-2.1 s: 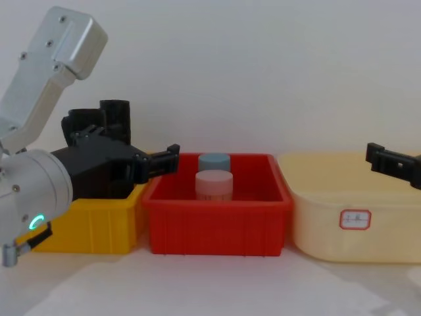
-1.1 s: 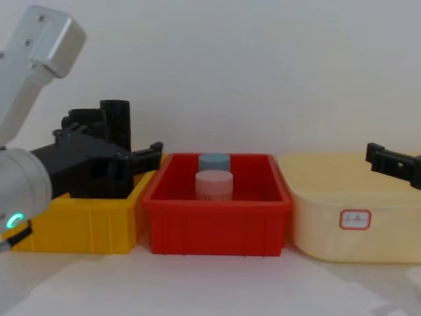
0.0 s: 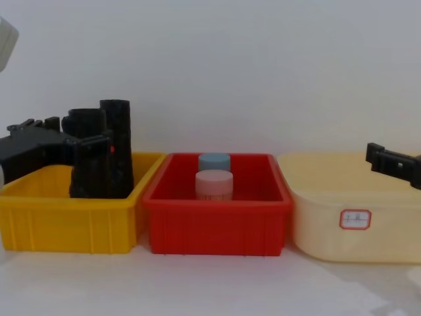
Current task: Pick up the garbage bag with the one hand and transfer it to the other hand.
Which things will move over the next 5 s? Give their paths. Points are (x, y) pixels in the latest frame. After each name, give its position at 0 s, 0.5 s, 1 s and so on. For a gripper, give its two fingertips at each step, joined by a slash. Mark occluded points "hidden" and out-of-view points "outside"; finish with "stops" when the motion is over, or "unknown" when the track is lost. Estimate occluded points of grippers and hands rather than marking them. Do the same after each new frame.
black garbage bag roll: (89, 171) (89, 171) (89, 171) (91, 166) (101, 142) (134, 78) (195, 65) (257, 52) (289, 62) (313, 77) (318, 83)
left gripper: (107, 143)/(53, 128) (111, 139)/(62, 127) (114, 136)/(71, 126) (117, 127)/(80, 120) (122, 99)/(90, 92) (155, 29)/(122, 24) (218, 16)/(183, 13) (281, 3)/(244, 2) (314, 1)/(275, 0) (338, 2)/(297, 0) (343, 6)/(303, 3)
right gripper: (371, 153)/(420, 145) (371, 153)/(420, 145) (371, 153)/(420, 145) (371, 153)/(420, 145) (371, 153)/(420, 145) (371, 153)/(420, 145) (371, 153)/(420, 145) (371, 153)/(420, 145) (367, 149)/(420, 141) (362, 143)/(420, 135) (350, 144)/(404, 132)

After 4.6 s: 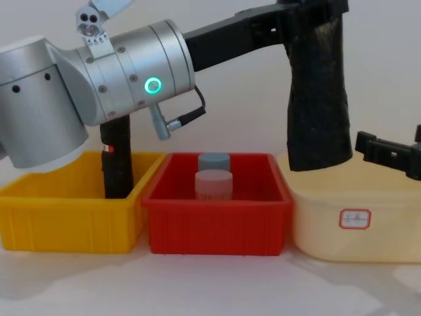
black garbage bag roll: (318, 80) (318, 84) (315, 85) (308, 85) (303, 85) (301, 86) (303, 83) (307, 78) (315, 98) (336, 133) (355, 156)
left gripper: (343, 2)/(302, 0) (344, 7)/(303, 3) (341, 10)/(300, 5) (334, 9)/(293, 5) (328, 9)/(288, 5) (326, 9)/(286, 5) (326, 9)/(286, 5) (327, 9)/(286, 5) (333, 9)/(286, 9) (341, 9)/(287, 13) (342, 9)/(286, 13)
right gripper: (360, 142)/(420, 134) (347, 144)/(400, 131) (335, 143)/(383, 126) (322, 139)/(368, 119) (304, 138)/(350, 119) (286, 142)/(328, 119) (274, 127)/(309, 115) (277, 121)/(305, 112) (285, 113)/(309, 105) (311, 105)/(333, 100) (349, 103)/(376, 99)

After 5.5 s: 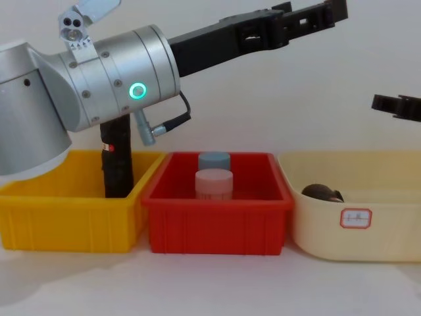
pink-lidded toothpick jar: (214, 202) (214, 202) (214, 202) (214, 202) (214, 202) (214, 202) (214, 202) (214, 202) (215, 194) (216, 181) (221, 154)
left gripper: (342, 9)/(286, 13) (340, 9)/(284, 13) (289, 12)/(237, 14) (212, 15)/(161, 15) (164, 16)/(113, 14) (140, 16)/(88, 12) (137, 15)/(85, 12) (133, 15)/(82, 12) stops
right gripper: (376, 103)/(420, 103) (373, 102)/(416, 103) (332, 111)/(372, 111) (280, 118)/(322, 118) (237, 123)/(282, 120) (204, 133)/(250, 126) (199, 150)/(242, 140) (194, 168)/(233, 154) (193, 168)/(229, 154) (195, 157)/(227, 144) (202, 130)/(230, 120)

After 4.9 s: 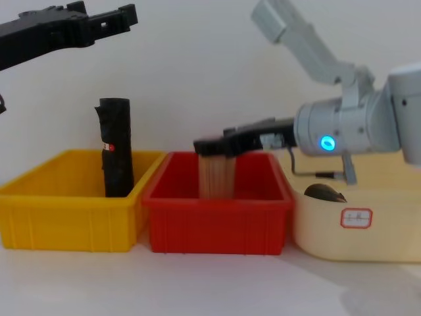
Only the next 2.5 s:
pink-lidded toothpick jar: (217, 171) (247, 96) (315, 86) (367, 138) (376, 202) (376, 202)
right gripper: (197, 147)/(226, 136) (230, 71)/(258, 65) (300, 61)/(326, 57) (352, 107)/(382, 103) (366, 128)/(411, 120) (341, 115)/(388, 107)

